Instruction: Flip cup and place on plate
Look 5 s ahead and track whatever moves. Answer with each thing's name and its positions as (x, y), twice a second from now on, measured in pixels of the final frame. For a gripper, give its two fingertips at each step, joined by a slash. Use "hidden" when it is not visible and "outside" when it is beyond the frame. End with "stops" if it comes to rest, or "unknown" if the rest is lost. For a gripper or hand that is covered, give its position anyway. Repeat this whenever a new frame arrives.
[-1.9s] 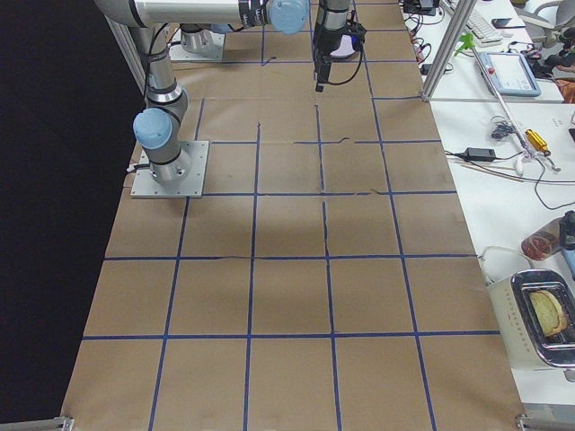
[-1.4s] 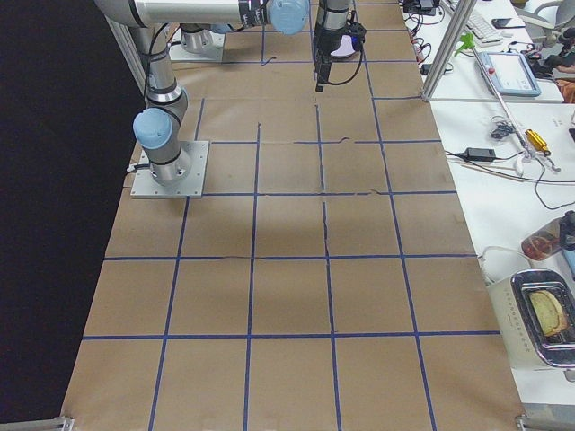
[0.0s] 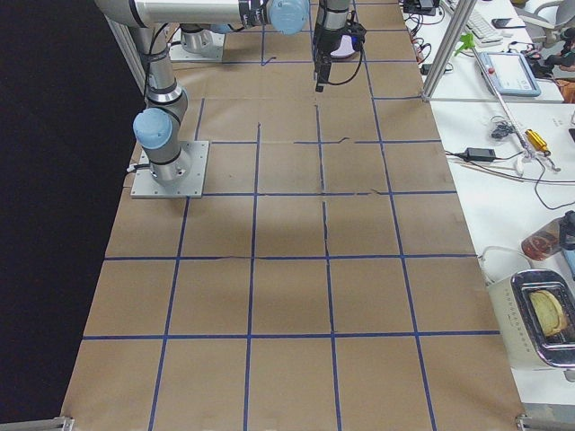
white cup: hidden hidden hidden hidden hidden hidden (354, 14) (350, 25) (344, 40) stops
right gripper: outside outside outside outside outside outside (353, 17)/(353, 10) (349, 27)/(349, 20) (344, 40)/(344, 33) (344, 36)/(344, 27) outside

